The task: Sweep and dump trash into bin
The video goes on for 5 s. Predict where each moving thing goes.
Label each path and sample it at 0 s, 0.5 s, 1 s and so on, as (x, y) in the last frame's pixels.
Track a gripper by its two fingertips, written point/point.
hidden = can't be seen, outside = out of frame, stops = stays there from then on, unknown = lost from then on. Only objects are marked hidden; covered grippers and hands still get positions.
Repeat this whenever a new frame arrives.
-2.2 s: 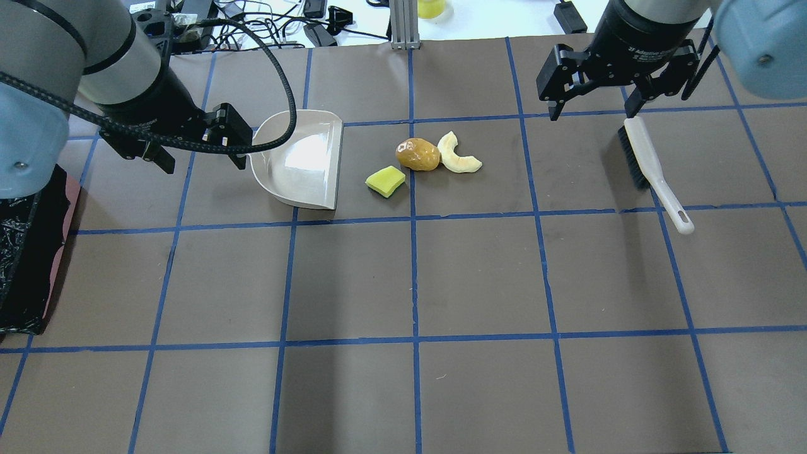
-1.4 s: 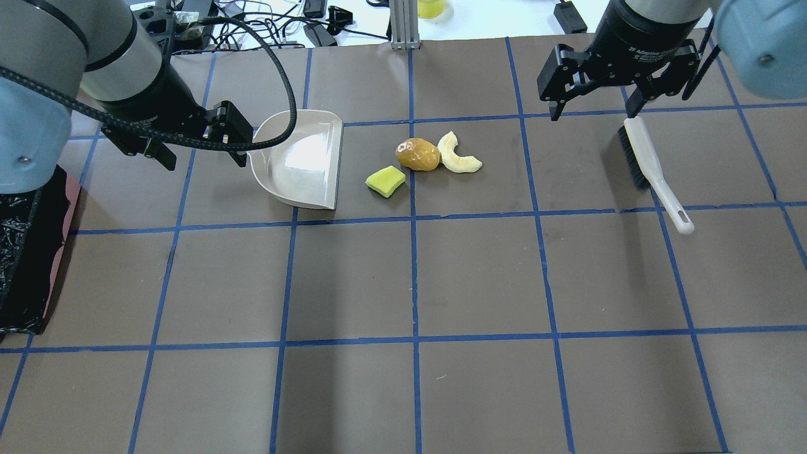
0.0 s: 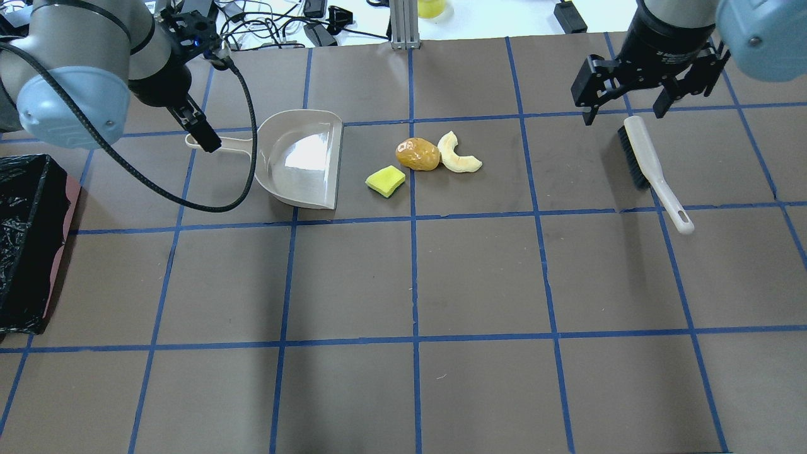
white hand brush with black bristles: (652, 169) (652, 169) (652, 169) (652, 169) (652, 169) (653, 169) (655, 168) (657, 167) (659, 159) (629, 146) (586, 138)
robot's left gripper: (186, 112)/(215, 150) (180, 115)/(187, 156) (193, 114)/(184, 152) (206, 124)/(198, 157) (215, 136)/(208, 167) (220, 142)/(214, 169) (222, 145)/(217, 168) (223, 150)/(219, 166) stops
robot's right gripper: (590, 122)/(655, 116) (652, 143)/(712, 139) (653, 180)/(705, 176) (643, 206)/(690, 200) (651, 218)/(695, 212) (662, 224)/(700, 219) (666, 225)/(693, 222) (672, 223)/(687, 222) (673, 215)/(688, 214) (639, 200)/(654, 199) (590, 193)/(605, 192)

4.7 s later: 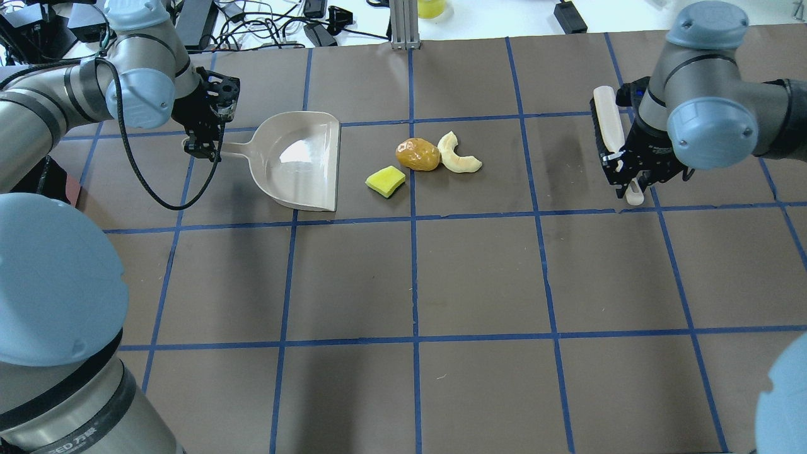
white hand brush with black bristles: (614, 140) (565, 138) (527, 149) (500, 157) (483, 164) (463, 170) (441, 173) (419, 177) (384, 175) (345, 171) (310, 165)
orange-brown bread roll: (417, 154) (417, 154) (417, 154) (417, 154) (417, 154) (409, 154) (395, 154) (380, 154) (360, 156) (327, 155) (294, 152)
robot's right gripper: (619, 196)/(635, 195) (565, 191)/(579, 191) (514, 199)/(528, 199) (495, 209)/(509, 211) (476, 217)/(490, 220) (456, 222)/(470, 224) (434, 229)/(448, 231) (413, 233)/(426, 236) (378, 229)/(391, 232) (337, 225)/(350, 229) (302, 217)/(315, 221)

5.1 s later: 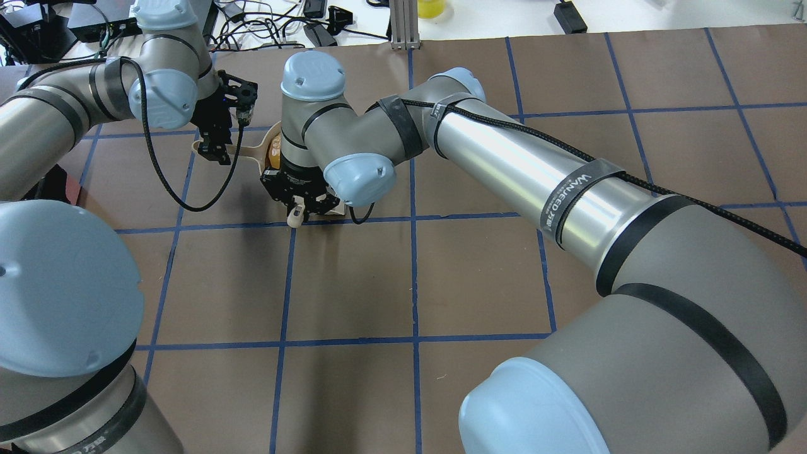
beige dustpan: (294, 161) (294, 161) (294, 161) (288, 159) (258, 151) (182, 155) (54, 172) (0, 193) (0, 205) hidden hidden
white hand brush with black bristles: (300, 163) (293, 159) (328, 147) (402, 118) (534, 90) (621, 95) (635, 106) (640, 115) (646, 124) (647, 131) (647, 135)
yellow sponge piece: hidden hidden hidden (293, 174) (259, 166) (181, 170) (64, 183) hidden hidden hidden hidden
orange-brown bread roll: (285, 151) (281, 150) (282, 150) (276, 148) (243, 140) (167, 142) (53, 150) hidden hidden hidden hidden
pale curved croissant piece: hidden hidden hidden (313, 139) (281, 130) (212, 134) (92, 148) (9, 178) hidden hidden hidden
robot's left gripper: (230, 155)/(227, 166) (230, 154)/(227, 166) (230, 154)/(227, 166) (227, 152)/(224, 164) (192, 144)/(188, 156) (109, 140)/(102, 153) outside outside outside outside outside
robot's right gripper: (292, 214)/(305, 219) (283, 212)/(297, 216) (314, 208)/(328, 211) (394, 172)/(409, 175) (531, 143)/(547, 145) (626, 147)/(641, 149) (647, 158)/(662, 158) (652, 167)/(667, 167) (659, 174)/(674, 173) (658, 183)/(673, 183) (660, 186)/(674, 186)

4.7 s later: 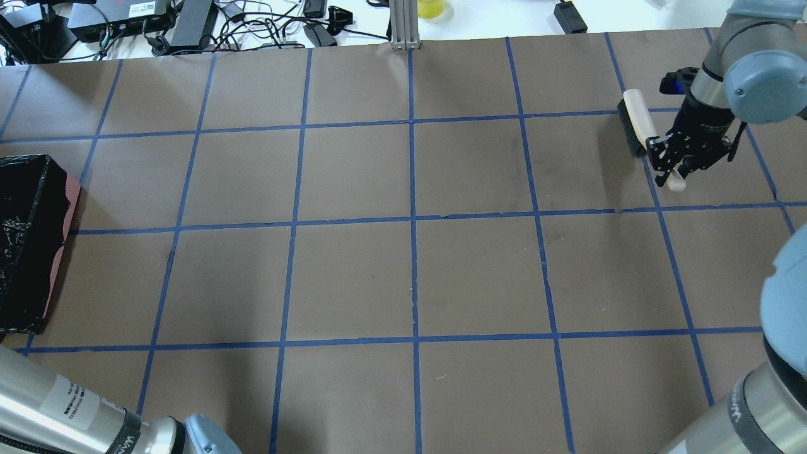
beige dustpan: hidden hidden hidden hidden hidden hidden hidden (0, 190) (0, 158) (96, 130) (175, 119)
white hand brush with black bristles: (648, 134) (647, 137) (649, 142) (650, 147) (651, 150) (652, 151) (653, 154) (652, 165) stops
robot's left gripper: outside outside outside outside outside outside outside outside outside (22, 67)/(8, 81) (121, 87)/(113, 101)
robot's right gripper: (659, 185)/(673, 185) (660, 188)/(675, 188) (663, 192)/(677, 191) (664, 198)/(679, 198) (666, 200)/(681, 200) (666, 202)/(681, 202) (667, 205)/(683, 204) (661, 205)/(689, 204) (663, 200)/(695, 198) (682, 168)/(724, 164) (682, 138)/(743, 137)

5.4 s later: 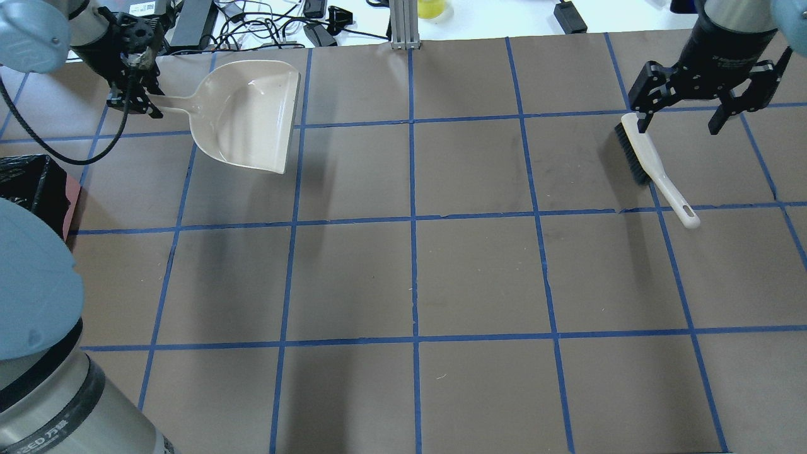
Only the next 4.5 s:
beige dustpan: (237, 112) (259, 125) (275, 144) (278, 150) stops
robot's left gripper: (166, 106)/(161, 119) (206, 124)/(203, 136) (209, 138)/(205, 149) (211, 143)/(208, 154) (214, 141)/(209, 158) (211, 121)/(204, 152) (211, 97)/(212, 130) (209, 93)/(220, 128) (216, 110)/(250, 138) (203, 142)/(258, 156)
robot's right gripper: (641, 130)/(707, 132) (571, 135)/(638, 139) (546, 135)/(615, 137) (548, 134)/(618, 136) (541, 134)/(610, 135) stops

